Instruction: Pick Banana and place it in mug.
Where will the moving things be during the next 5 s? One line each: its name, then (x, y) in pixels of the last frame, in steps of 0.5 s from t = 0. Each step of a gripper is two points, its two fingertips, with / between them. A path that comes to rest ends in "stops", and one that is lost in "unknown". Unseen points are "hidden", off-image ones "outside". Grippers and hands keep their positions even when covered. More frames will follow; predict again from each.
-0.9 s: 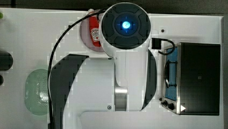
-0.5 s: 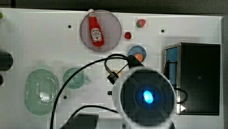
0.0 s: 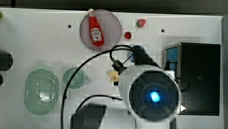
peeled yellow banana: (115, 76) (115, 76) (115, 76) (115, 76) (115, 76) (117, 75) (119, 72) (108, 79) (83, 83) (73, 83) hidden
gripper: (138, 87)/(121, 69) (132, 85)/(118, 76) (133, 79)/(118, 76) (128, 85)/(114, 85) (123, 80)/(115, 80) (126, 80)/(120, 79) (131, 77)/(122, 76) (124, 87)/(115, 86) (85, 90)/(77, 89) (70, 94)/(64, 92) (72, 83)/(65, 81)

